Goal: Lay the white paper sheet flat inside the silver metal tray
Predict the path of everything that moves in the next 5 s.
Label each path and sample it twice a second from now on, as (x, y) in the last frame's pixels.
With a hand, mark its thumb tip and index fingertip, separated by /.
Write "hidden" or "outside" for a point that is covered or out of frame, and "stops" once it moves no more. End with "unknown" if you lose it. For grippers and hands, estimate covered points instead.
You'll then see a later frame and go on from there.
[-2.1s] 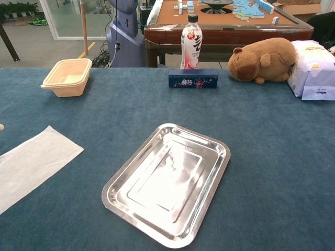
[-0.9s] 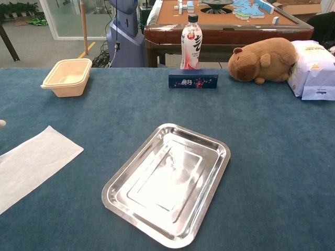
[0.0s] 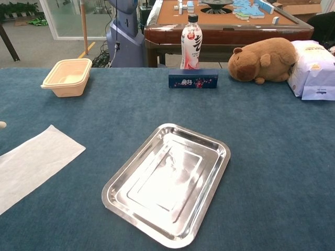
white paper sheet: (27, 166) (29, 165) (29, 164) (29, 164) (31, 160) (45, 159) (62, 159) (71, 158) (74, 155) (76, 151) (84, 139)
left robot hand: outside outside outside outside outside outside (0, 160)/(1, 156) (10, 150)/(11, 147) (16, 138)/(18, 135) (31, 122)/(33, 118) (49, 99)/(50, 95)

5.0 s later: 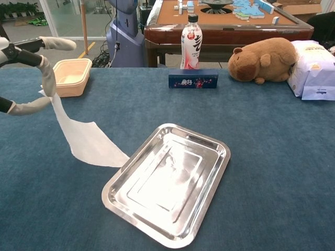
white paper sheet: (84, 139) (92, 127) (86, 118) (116, 119) (138, 133) (131, 149) (131, 160) (138, 167) (149, 171) (153, 172) (151, 169)
left robot hand: (49, 99)/(50, 95) (65, 79)/(66, 75) (80, 61)/(82, 57) (109, 61)/(110, 56) (109, 79)/(110, 74) (93, 105)/(94, 100) (84, 127)/(85, 123) (85, 145)/(86, 142) (96, 158)/(97, 154) (100, 164)/(101, 160) (99, 165)/(100, 161)

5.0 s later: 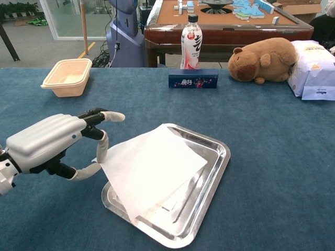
white paper sheet: (151, 169) (145, 165) (152, 170) (161, 175) (167, 178) stops
left robot hand: (99, 165)/(100, 161) (95, 166)/(96, 162) (103, 176)/(103, 172) (110, 178)/(114, 172) (115, 178)/(130, 163) (111, 174)/(139, 140) (97, 170)/(132, 149) (90, 176)/(131, 162) (88, 186)/(131, 172) (90, 197)/(132, 184) (93, 204)/(135, 190)

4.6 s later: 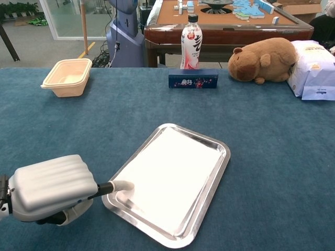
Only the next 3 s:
left robot hand: (91, 200)/(133, 187) (94, 205)/(136, 191) (98, 210)/(140, 197) (97, 200)/(139, 186) (85, 175)/(127, 158) (42, 135)/(82, 113) (3, 118)/(41, 93)

